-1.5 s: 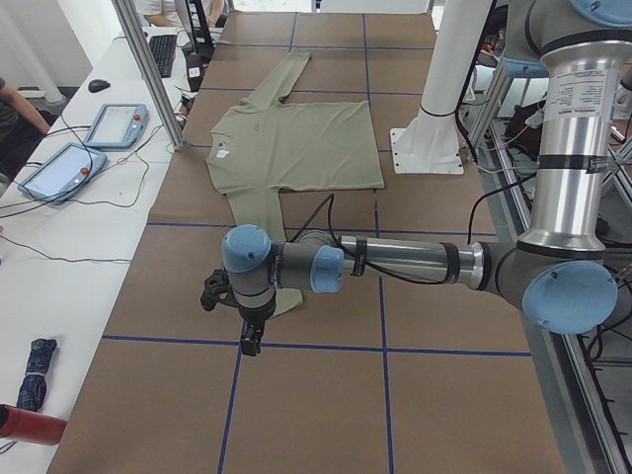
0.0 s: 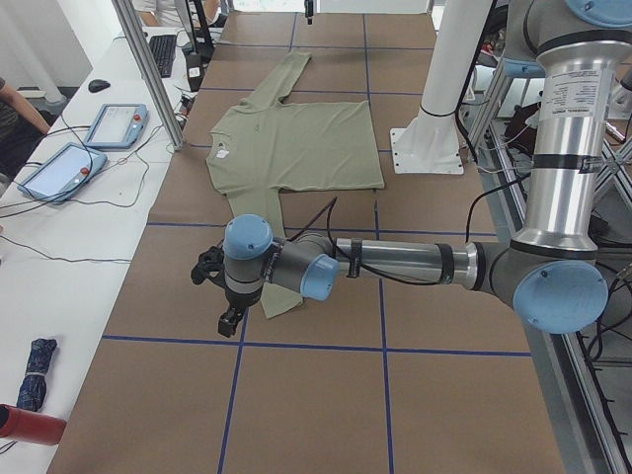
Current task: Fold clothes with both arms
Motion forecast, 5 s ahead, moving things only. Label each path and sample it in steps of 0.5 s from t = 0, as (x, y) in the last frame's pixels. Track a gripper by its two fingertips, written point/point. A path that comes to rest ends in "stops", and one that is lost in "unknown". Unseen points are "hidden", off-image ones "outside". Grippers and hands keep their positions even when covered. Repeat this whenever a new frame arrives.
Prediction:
robot's left gripper: (231, 331)/(251, 301) (227, 322)/(247, 294) (227, 320)/(248, 293) (227, 320)/(248, 292) (227, 320)/(247, 292) (227, 320)/(247, 292) (226, 319)/(247, 292) (226, 319)/(247, 291) (225, 317)/(246, 290) (225, 315)/(245, 288) (222, 313)/(243, 286)
robot's right gripper: (310, 28)/(308, 22) (303, 42)/(299, 35) (301, 52)/(296, 45) (304, 57)/(299, 50) (305, 58)/(300, 51) stops

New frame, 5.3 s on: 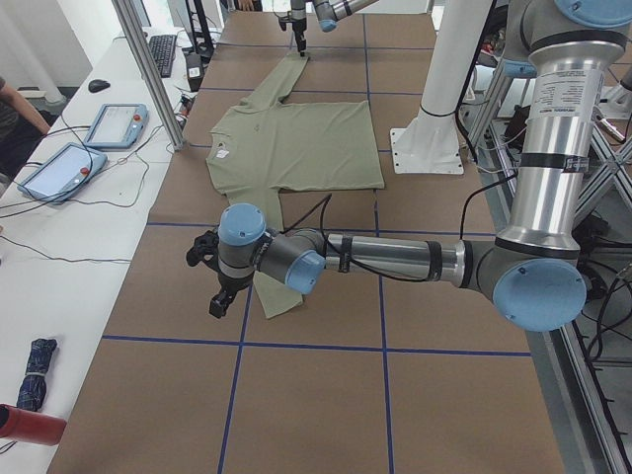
robot's left gripper: (222, 313)/(243, 286) (222, 314)/(242, 286) (222, 315)/(243, 288) (222, 316)/(243, 289) (223, 320)/(243, 292) (221, 327)/(240, 299) (218, 329)/(238, 301) (216, 329)/(236, 300) (217, 322)/(233, 293) (247, 306)/(251, 277) (274, 299)/(273, 272)
robot's right gripper: (302, 59)/(300, 56) (297, 55)/(297, 55) (288, 54)/(288, 54) (270, 67)/(270, 67) (262, 90)/(261, 90) (276, 142)/(276, 141) (282, 155)/(282, 155) (287, 163)/(285, 158) (286, 158)/(285, 149) (282, 120)/(284, 109) (284, 84)/(285, 72)

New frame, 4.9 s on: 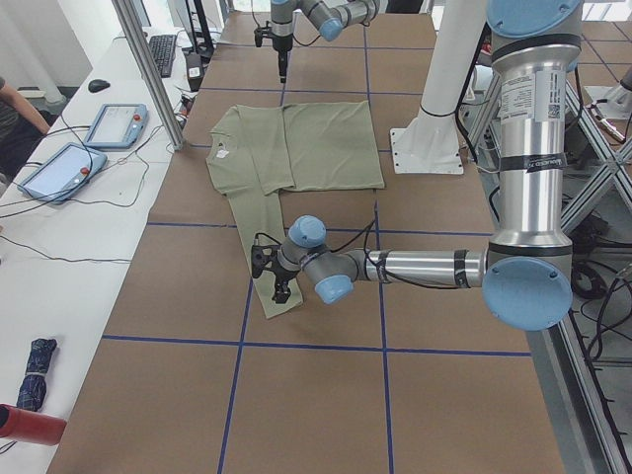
olive long-sleeve shirt: (284, 168) (284, 168) (284, 168) (284, 168) (284, 168) (284, 168) (284, 168) (284, 167) (285, 165) (287, 159) (290, 153)
robot's left gripper: (273, 299)/(271, 272) (277, 310)/(275, 283) (281, 319)/(278, 293) (282, 320)/(280, 296) (282, 319)/(280, 297) (282, 317)/(280, 300) (281, 313)/(280, 304) (281, 303)/(281, 302) (276, 260)/(276, 259) (257, 194)/(257, 193) (263, 130)/(263, 129)
robot's right gripper: (284, 88)/(285, 76) (286, 73)/(286, 62) (288, 71)/(287, 60) (288, 70)/(287, 59) (288, 70)/(287, 59) (288, 70)/(287, 59) (288, 69)/(287, 58) (287, 67)/(286, 56) (290, 66)/(289, 55) (297, 60)/(297, 48) (300, 56)/(300, 46)

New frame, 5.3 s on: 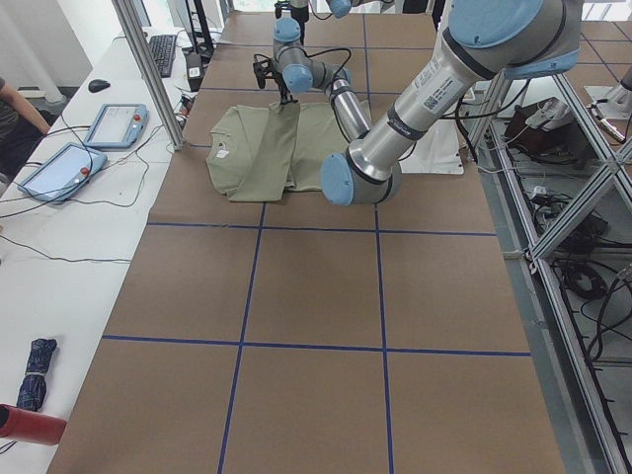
robot's left gripper: (284, 105)/(283, 104) (294, 96)/(294, 95) (301, 97)/(300, 97) (309, 98)/(306, 91) (310, 106)/(305, 87) (309, 120)/(306, 101) (317, 142)/(318, 122) (328, 152)/(329, 131) stops
robot's right gripper: (302, 55)/(302, 45) (302, 55)/(303, 45) (302, 55)/(303, 45) (302, 55)/(303, 45) (302, 55)/(303, 45) (306, 62)/(306, 53) (324, 83)/(325, 74) (351, 99)/(352, 90) (363, 106)/(362, 96) (364, 108)/(364, 98) (365, 109)/(365, 101)

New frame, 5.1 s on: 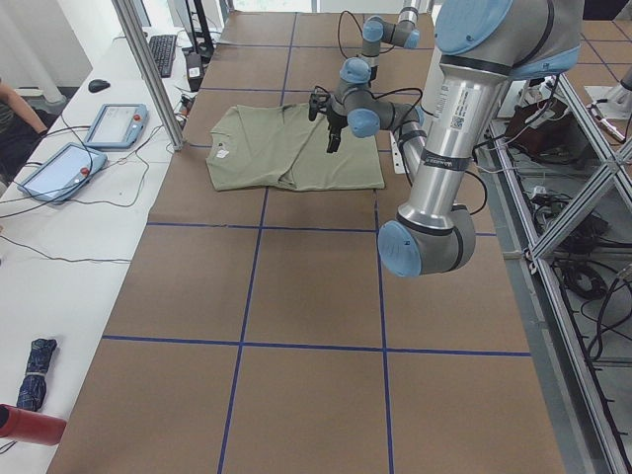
olive long-sleeve shirt: (294, 148) (294, 148) (294, 148) (294, 147) (294, 147) (294, 146) (294, 146) (294, 146) (294, 145) (294, 144) (305, 141)
robot's left gripper: (329, 152)/(330, 132) (329, 153)/(330, 132) (333, 153)/(333, 133) (364, 168)/(360, 149) (377, 189)/(372, 173) (382, 192)/(376, 178) (382, 190)/(377, 177) (380, 188)/(376, 178) (380, 187)/(377, 179) (380, 178)/(380, 177) (388, 164)/(387, 164)
robot's right gripper: (365, 109)/(365, 101) (365, 106)/(365, 106) (366, 105)/(366, 104) (365, 102)/(365, 102) (363, 100)/(363, 100) (362, 100)/(362, 99) (361, 99)/(361, 99) (360, 97)/(360, 96) (360, 96)/(360, 96) (360, 96)/(360, 96) (369, 91)/(369, 91)

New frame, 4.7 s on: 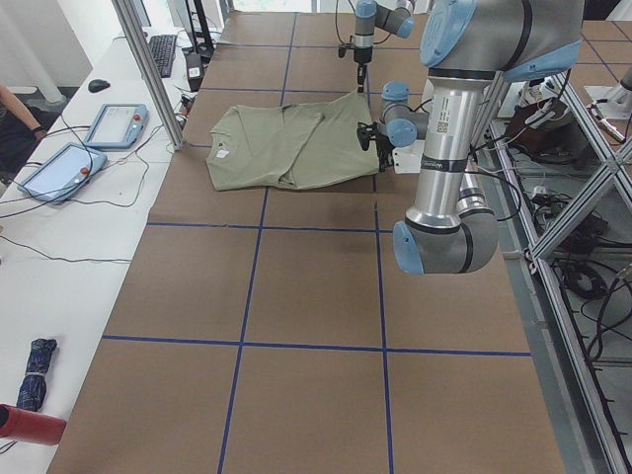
olive long-sleeve shirt: (294, 143) (310, 140) (314, 139) (312, 141) (309, 143) (300, 144) (291, 144) (288, 144) stops
robot's left gripper: (381, 173)/(381, 172) (394, 162)/(393, 161) (413, 154)/(413, 153) (405, 152)/(405, 152) (367, 146)/(366, 145) (330, 148)/(330, 147) (289, 155)/(289, 155) (262, 164)/(262, 163) (252, 181)/(252, 180) (248, 184)/(248, 183) (248, 184)/(248, 180)
robot's right gripper: (361, 95)/(361, 94) (377, 88)/(377, 88) (394, 74)/(394, 74) (384, 73)/(384, 73) (357, 72)/(357, 72) (324, 73)/(324, 73) (289, 78)/(289, 78) (271, 84)/(272, 84) (266, 89)/(266, 89) (260, 92)/(261, 92) (259, 93)/(261, 92)

